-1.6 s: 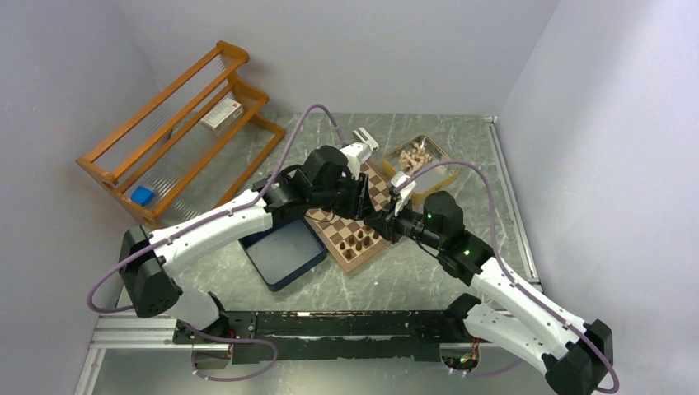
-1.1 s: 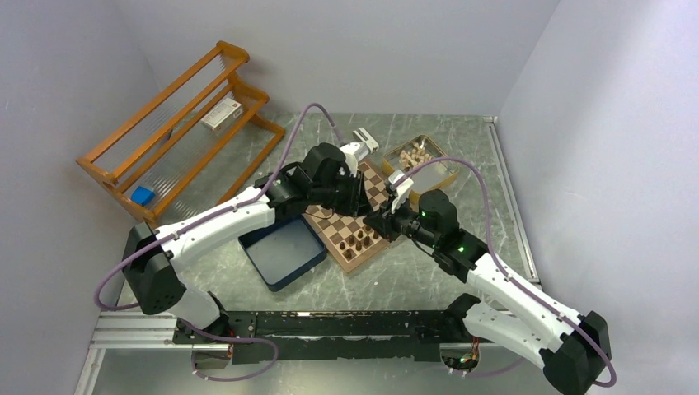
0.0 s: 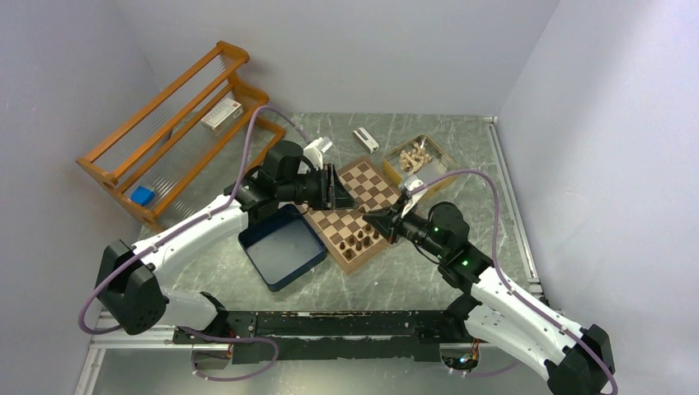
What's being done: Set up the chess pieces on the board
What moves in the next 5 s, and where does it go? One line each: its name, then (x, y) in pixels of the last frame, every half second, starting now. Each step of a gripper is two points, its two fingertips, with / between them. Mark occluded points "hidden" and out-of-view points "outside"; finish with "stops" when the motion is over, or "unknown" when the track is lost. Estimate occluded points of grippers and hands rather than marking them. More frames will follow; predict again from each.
dark brown chess piece: (362, 210) (361, 210) (360, 211) (358, 206) (356, 196) (355, 193) (355, 192) (354, 192) (365, 197) (387, 208) hidden
robot's left gripper: (350, 205)/(357, 205) (352, 210)/(361, 212) (358, 212)/(362, 212) (356, 208)/(358, 208) (348, 194)/(348, 192) (348, 191)/(348, 190) (348, 191)/(348, 190) (348, 192)/(348, 190) (344, 194)/(350, 189) (323, 179)/(343, 189) (294, 181)/(319, 198)
robot's right gripper: (366, 214)/(367, 213) (365, 213)/(365, 212) (362, 214)/(363, 213) (356, 218)/(368, 205) (356, 199)/(362, 195) (359, 194)/(360, 193) (356, 193)/(357, 193) (356, 192)/(357, 192) (367, 192)/(368, 192) (394, 196)/(397, 196) (394, 219)/(397, 219)

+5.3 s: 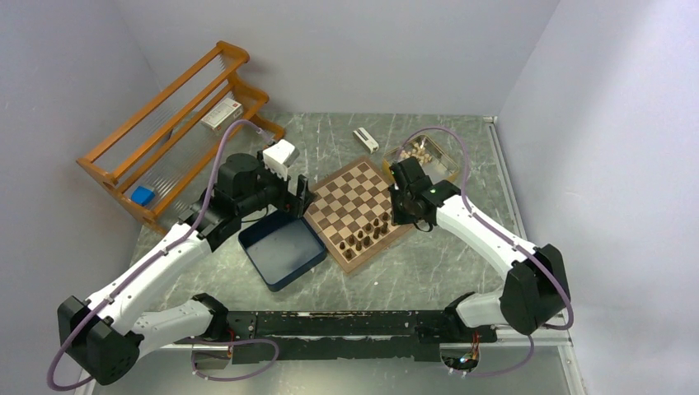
robot's left gripper: (289, 177)/(315, 195) (288, 176)/(314, 194) (288, 176)/(314, 194) (288, 176)/(314, 194) (287, 176)/(314, 193) (287, 176)/(314, 193) (287, 176)/(314, 194) (297, 178)/(322, 193) (306, 179)/(328, 193) (304, 187)/(326, 198) (301, 184)/(324, 195)
robot's right gripper: (395, 220)/(398, 220) (396, 220)/(399, 220) (394, 222)/(396, 222) (393, 222)/(396, 222) (393, 222)/(395, 221) (392, 223)/(398, 222) (389, 218)/(400, 218) (380, 194)/(409, 194) (394, 191)/(422, 197) (403, 191)/(431, 197) (401, 191)/(430, 196)

